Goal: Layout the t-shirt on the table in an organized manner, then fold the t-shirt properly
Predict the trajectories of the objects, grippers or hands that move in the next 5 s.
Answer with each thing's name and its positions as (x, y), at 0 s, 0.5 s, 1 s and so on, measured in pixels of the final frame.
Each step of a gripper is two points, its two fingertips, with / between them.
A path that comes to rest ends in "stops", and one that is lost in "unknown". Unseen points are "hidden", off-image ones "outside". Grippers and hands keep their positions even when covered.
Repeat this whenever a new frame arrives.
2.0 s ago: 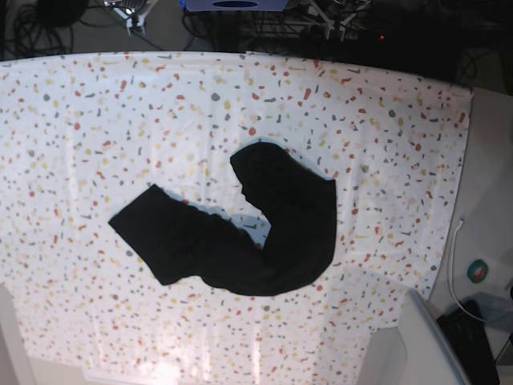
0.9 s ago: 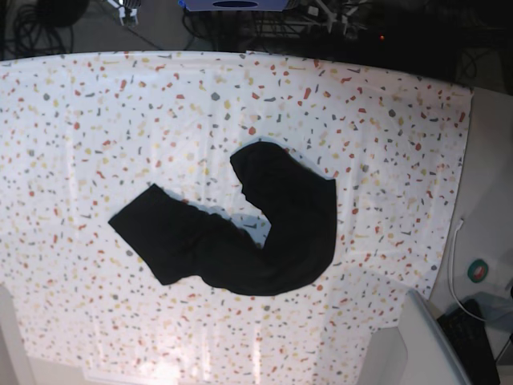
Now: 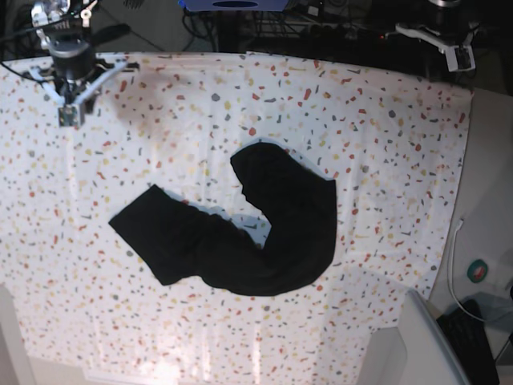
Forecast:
black t-shirt: (240, 234) (240, 234) (240, 234) (239, 228) (231, 224) (188, 209) (169, 201) (164, 198) (164, 196) (171, 200) (187, 211)
robot's left gripper: (435, 77)/(435, 77) (446, 133)/(446, 133) (454, 117)/(436, 124) (449, 128)/(430, 136) (385, 148)/(364, 151) (391, 150)/(370, 152) (321, 192)/(298, 188) (250, 227)/(229, 219) (237, 205)/(218, 195) (225, 187)/(223, 186) (285, 237)/(283, 237)
robot's right gripper: (89, 113)/(89, 113) (288, 173)/(256, 189) (304, 212)/(275, 223) (278, 220)/(277, 221) (118, 201)/(117, 201) (16, 147)/(15, 147) (14, 134)/(13, 134) (31, 135)/(30, 135) (31, 135)/(30, 135) (31, 135)/(30, 135) (29, 155)/(28, 154)

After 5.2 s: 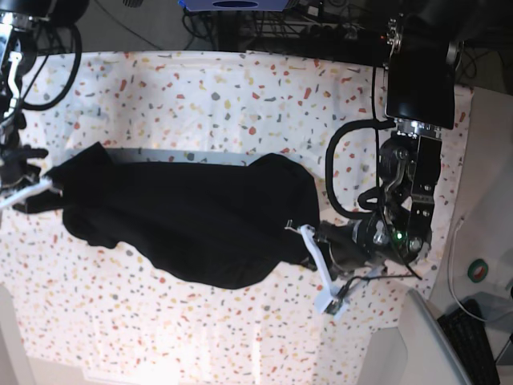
black t-shirt: (193, 216) (164, 306) (107, 331) (197, 252) (202, 229) (208, 224) (208, 224) (209, 223) (209, 223) (207, 219) (198, 204)
robot's left gripper: (307, 259)/(306, 259) outside outside (333, 190)/(332, 189) (344, 149)/(320, 142) (348, 180)/(345, 180) (344, 159)/(344, 159) (349, 155)/(348, 155) (351, 155)/(351, 155) (357, 154)/(356, 154) (357, 147)/(357, 147)
robot's right gripper: (21, 209)/(20, 209) outside outside (36, 169)/(35, 168) (70, 114)/(52, 105) (111, 161)/(90, 162) (165, 139)/(142, 148) (138, 144)/(116, 150) (116, 145)/(103, 147) (69, 168)/(67, 168) (21, 99)/(20, 99)

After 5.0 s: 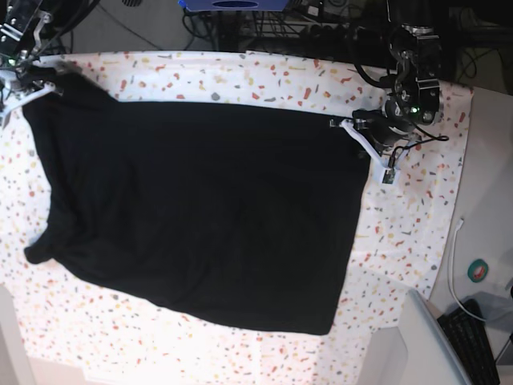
black t-shirt: (198, 204) (198, 201) (198, 201) (198, 198) (198, 195) (198, 192) (202, 188) (203, 203) (203, 217) (200, 218) (196, 217)
robot's left gripper: (357, 147)/(357, 147) (358, 144)/(358, 144) (358, 143)/(358, 143) (358, 141)/(358, 141) (366, 136)/(365, 136) (373, 125)/(372, 125) (396, 144)/(395, 144) (368, 177)/(368, 177) (363, 223)/(363, 223) (403, 210)/(402, 210) (397, 140)/(368, 146)
robot's right gripper: (21, 99)/(20, 99) (27, 129)/(4, 122) (60, 187)/(37, 186) (75, 199)/(54, 201) (19, 183)/(18, 183) (6, 178)/outside (40, 166)/(33, 166) (65, 169)/(65, 169) (63, 213)/(63, 213) (24, 213)/(24, 213) (27, 154)/(3, 139)

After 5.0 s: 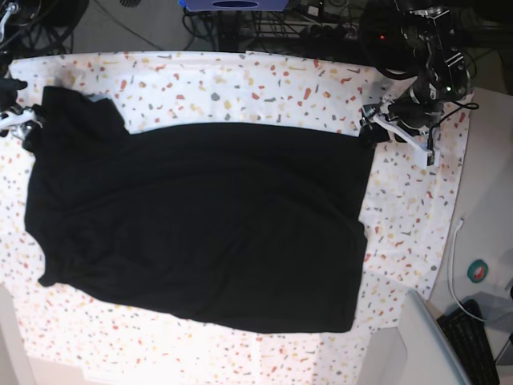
black t-shirt: (196, 217) (196, 216) (196, 215) (195, 215) (185, 241) (130, 318) (104, 339) (171, 289) (173, 235) (174, 220) (174, 219)
robot's left gripper: (397, 140)/(368, 146) (376, 155)/(356, 160) (366, 152)/(365, 152) (375, 147)/(374, 147) (384, 226)/(383, 226) outside outside (356, 222)/(355, 222) (359, 173)/(357, 173) (358, 165)/(357, 165) (358, 165)/(357, 165)
robot's right gripper: (27, 154)/(3, 139) (27, 145)/(7, 130) (44, 158)/(25, 144) (46, 133)/(45, 133) (14, 210)/(12, 210) outside outside (30, 177)/(28, 177) (32, 145)/(31, 145) (22, 151)/outside (47, 102)/(22, 97)

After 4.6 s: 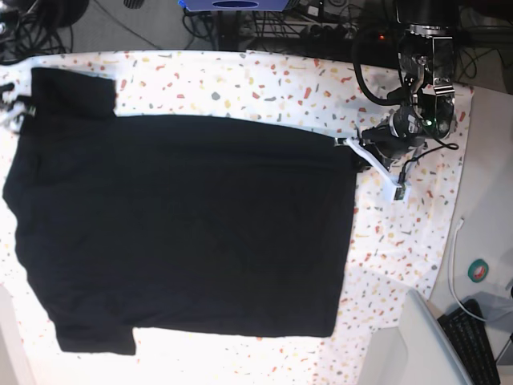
black t-shirt: (174, 219) (174, 219) (178, 208) (180, 206) (181, 231) (183, 241) stops
robot's left gripper: (357, 165)/(356, 165) (358, 165)/(357, 165) (360, 156)/(359, 156) (383, 169)/(382, 169) (384, 194)/(383, 194) (382, 215)/(381, 215) (367, 225)/(366, 226) (368, 230)/(367, 230) (387, 242)/(351, 252) (409, 175)/(380, 198) (395, 172)/(365, 190)
robot's right gripper: (20, 137)/outside (49, 102)/(25, 96) (36, 78)/(35, 78) (25, 105)/(24, 105) (27, 175)/(26, 175) (34, 205)/(33, 205) (41, 221)/(40, 221) (50, 234)/(49, 234) (37, 239)/(17, 236) (14, 163)/outside (40, 148)/(31, 134)

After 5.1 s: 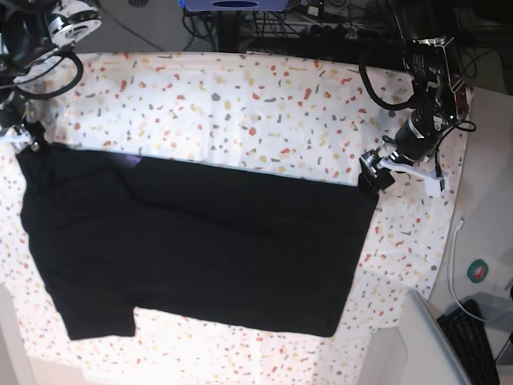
black t-shirt: (184, 243) (184, 243) (184, 243) (190, 214) (195, 172) (195, 167) (195, 162) stops
robot's left gripper: (396, 174)/(366, 192) (390, 178)/(362, 199) (370, 201)/(351, 218) (367, 170)/(366, 170) (379, 116)/(378, 116) (387, 112)/(387, 112) (415, 105)/(391, 122) (441, 141)/(440, 141) (393, 150)/(393, 150) (422, 142)/(422, 142) (420, 140)/(420, 140)
robot's right gripper: (37, 157)/(28, 142) (34, 162)/(32, 156) (36, 158)/(36, 156) (28, 132)/(27, 130) (23, 96)/(22, 95) (30, 80)/(29, 79) (27, 75)/(16, 61) outside (30, 202)/(13, 196) (41, 199)/(25, 191) (30, 195)/(29, 195)

